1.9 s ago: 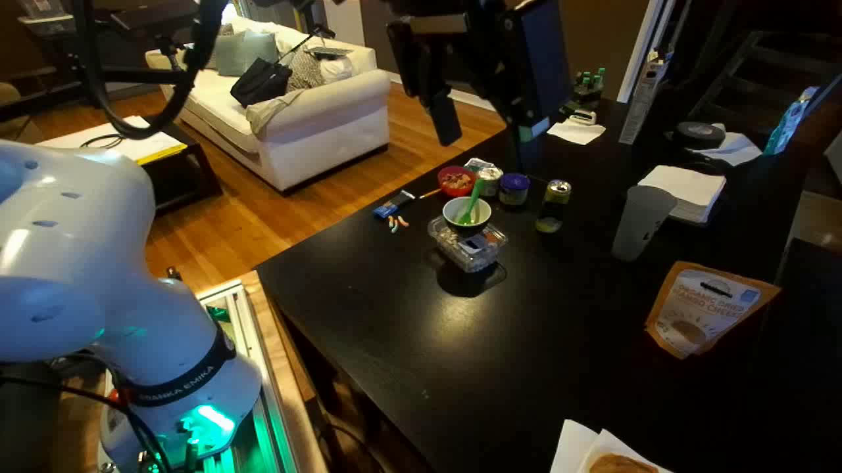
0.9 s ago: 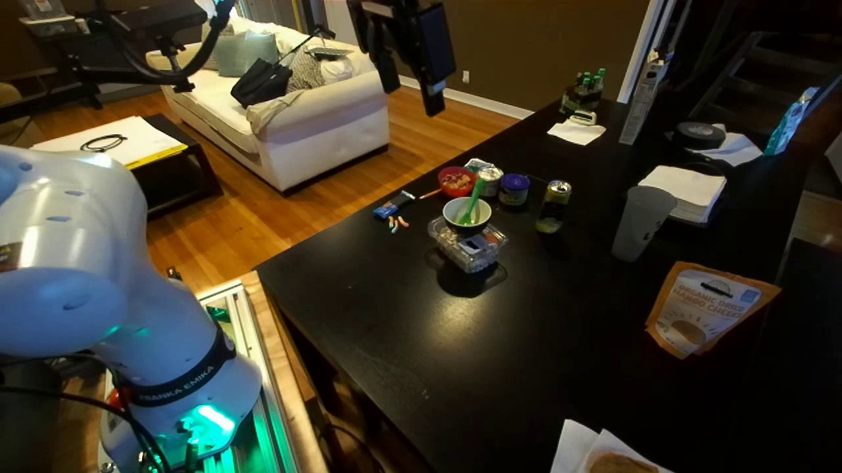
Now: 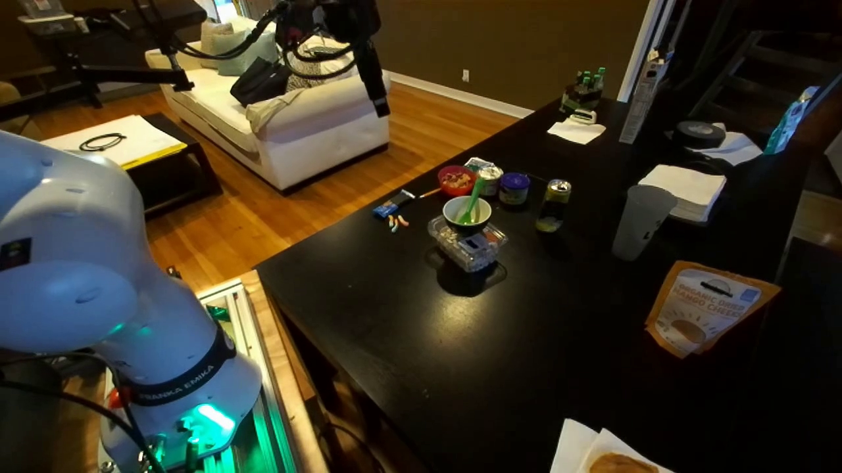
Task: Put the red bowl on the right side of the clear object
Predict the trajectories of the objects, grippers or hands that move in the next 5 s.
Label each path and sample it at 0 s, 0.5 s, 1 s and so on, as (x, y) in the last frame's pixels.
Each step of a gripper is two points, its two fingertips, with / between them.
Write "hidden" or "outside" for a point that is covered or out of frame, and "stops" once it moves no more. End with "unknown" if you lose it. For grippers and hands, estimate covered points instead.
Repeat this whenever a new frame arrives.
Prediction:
gripper: (386, 115)/(379, 91) (397, 127)/(394, 105) (401, 130)/(397, 108) (400, 130)/(397, 107) (392, 137)/(389, 116) (408, 149)/(406, 128) (432, 165)/(430, 143) (443, 187)/(443, 165) (445, 195)/(447, 173) (450, 191)/(451, 178) (459, 188)/(459, 186)

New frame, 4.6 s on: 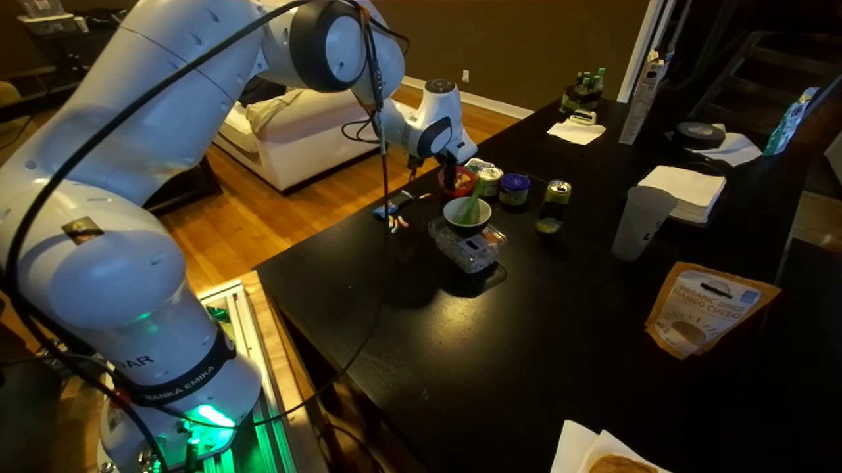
red bowl: (457, 181) (457, 181) (457, 181) (453, 180) (454, 168) (458, 163) (463, 166) (468, 170) (489, 180) (518, 207) (542, 249)
gripper: (452, 190)/(454, 179) (458, 187)/(458, 187) (452, 191)/(453, 181) (450, 193)/(451, 189) (452, 179)/(452, 178) (459, 163)/(459, 162) (461, 174)/(462, 173) (462, 176)/(462, 176) (481, 185)/(482, 185) (506, 216)/(507, 215) (525, 257)/(526, 256)

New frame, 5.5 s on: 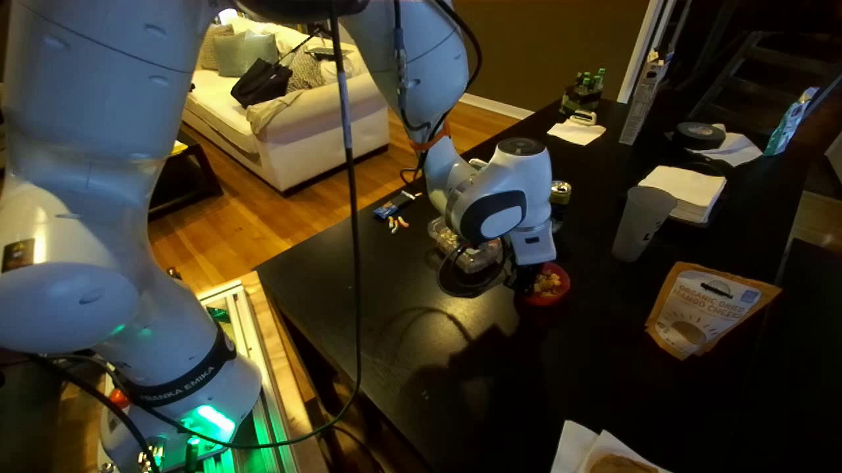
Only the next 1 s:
gripper: (527, 295)/(529, 292) (521, 291)/(535, 275) (516, 242)/(538, 220)

